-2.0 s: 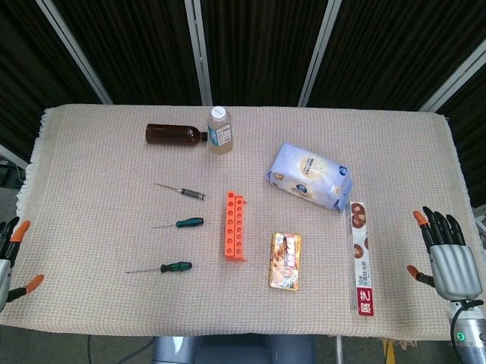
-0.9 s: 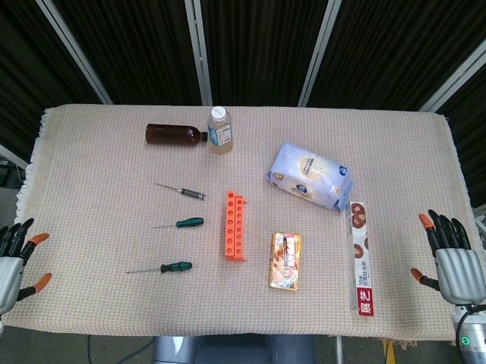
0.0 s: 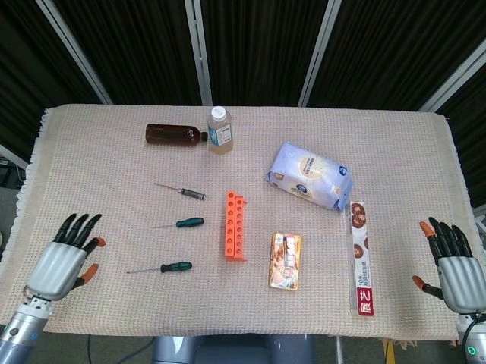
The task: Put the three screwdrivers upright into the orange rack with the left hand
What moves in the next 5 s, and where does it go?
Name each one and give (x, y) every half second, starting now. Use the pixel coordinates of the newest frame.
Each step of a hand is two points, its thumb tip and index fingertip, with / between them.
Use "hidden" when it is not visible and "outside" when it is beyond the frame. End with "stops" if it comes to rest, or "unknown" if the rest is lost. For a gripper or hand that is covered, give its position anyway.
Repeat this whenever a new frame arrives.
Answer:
green and black handled screwdriver: (167, 268) (167, 268) (167, 268) (167, 267) (166, 266) (166, 266) (166, 266) (166, 266) (168, 265) (174, 257) (184, 247)
left robot hand: (97, 265)/(103, 244) (148, 273)/(161, 249) (176, 279)/(192, 255) (180, 281)/(193, 261) (178, 278)/(189, 258) (179, 279)/(189, 263) (180, 280)/(190, 268) (180, 280)/(190, 268) (181, 278)/(191, 268) (181, 265)/(187, 253) (182, 254)/(188, 242)
right robot hand: (414, 278)/(421, 223) (416, 281)/(424, 226) (419, 283)/(429, 228) (422, 284)/(432, 230) (422, 284)/(433, 229) (423, 285)/(434, 230) (424, 287)/(434, 232) (424, 287)/(434, 231) (423, 285)/(434, 231) (421, 286)/(430, 231) (419, 288)/(426, 232)

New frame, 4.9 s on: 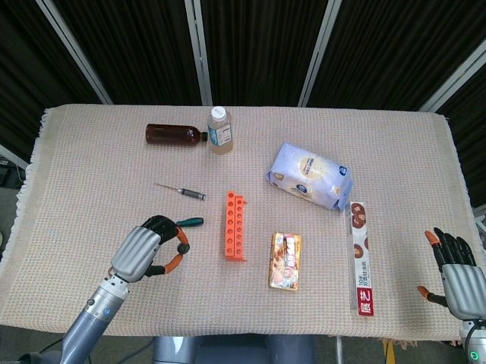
green and black handled screwdriver: (181, 248) (200, 242) (209, 239) (220, 238) (227, 239) (229, 242) (230, 247) stops
left robot hand: (181, 256)/(186, 243) (193, 245)/(199, 231) (204, 242)/(210, 228) (216, 241)/(221, 228) (224, 242)/(230, 230) (227, 245)/(232, 233) (229, 251)/(233, 239) (229, 253)/(233, 242) (224, 246)/(233, 212) (197, 225)/(207, 189) (186, 223)/(194, 194)

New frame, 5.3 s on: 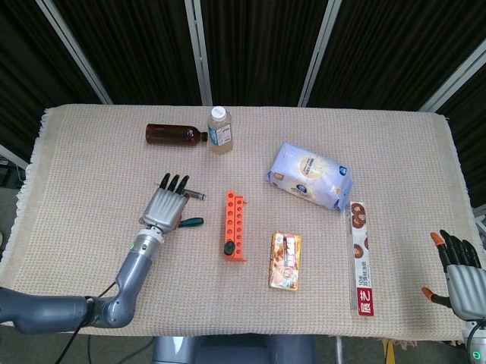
teal handled screwdriver: (185, 224) (185, 224) (185, 224) (185, 224) (185, 226) (185, 226) (185, 225) (186, 223) (187, 215) (197, 212) (218, 214)
left robot hand: (179, 221)/(188, 197) (190, 227)/(198, 206) (193, 229)/(202, 211) (196, 231)/(204, 215) (196, 233)/(205, 217) (197, 234)/(206, 219) (196, 233)/(205, 219) (197, 230)/(205, 216) (196, 222)/(200, 209) (201, 217)/(203, 205) (218, 216)/(220, 204)

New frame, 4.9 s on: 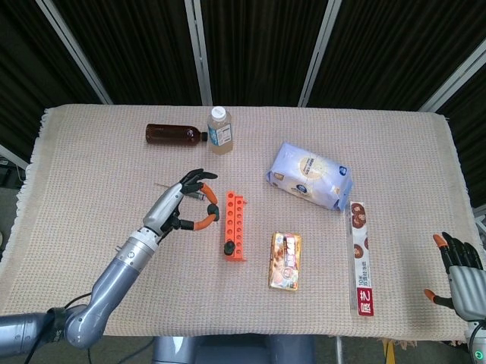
teal handled screwdriver: (214, 213) (229, 215) (231, 215) (227, 215) (226, 219) (226, 223) stops
left robot hand: (214, 216)/(216, 203) (229, 216)/(231, 205) (231, 216)/(233, 204) (228, 217)/(229, 204) (227, 219)/(227, 207) (228, 224)/(228, 213) (228, 228)/(231, 214) (227, 229)/(233, 209) (222, 223)/(227, 187) (195, 200)/(204, 180) (190, 198)/(198, 178)

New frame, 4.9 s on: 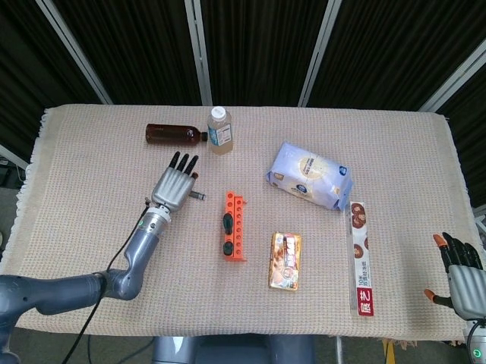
grey and silver screwdriver: (187, 193) (187, 193) (187, 193) (187, 193) (185, 192) (181, 188) (182, 180) (184, 171) (211, 176) (231, 184) (225, 185)
left robot hand: (188, 196)/(196, 176) (196, 202)/(204, 184) (195, 202)/(205, 185) (197, 202)/(206, 188) (195, 200)/(204, 187) (191, 194)/(199, 180) (191, 184)/(193, 175) (188, 176)/(189, 167) (210, 177)/(212, 167) (229, 184)/(231, 175) (222, 184)/(225, 176)
right robot hand: (425, 290)/(434, 235) (428, 291)/(438, 236) (430, 291)/(441, 236) (431, 292)/(443, 237) (431, 291)/(442, 237) (430, 291)/(441, 237) (428, 291)/(438, 237) (426, 291)/(435, 236) (430, 293)/(440, 238) (433, 294)/(445, 240) (433, 294)/(445, 240)

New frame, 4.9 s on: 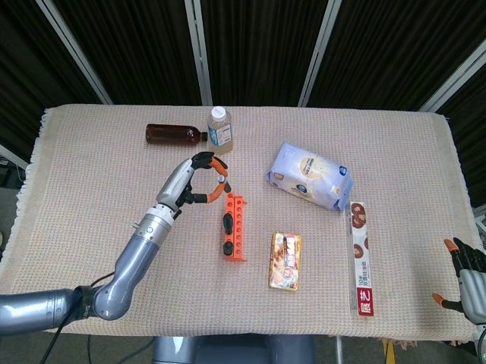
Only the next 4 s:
grey and silver screwdriver: (226, 185) (222, 188) (224, 193) (226, 197) (229, 198) stops
left robot hand: (222, 184)/(226, 175) (219, 186)/(222, 178) (221, 190)/(224, 182) (225, 195)/(228, 186) (228, 197)/(231, 188) (229, 199)/(232, 190) (230, 201)/(233, 184) (227, 199)/(228, 165) (189, 192)/(187, 149)

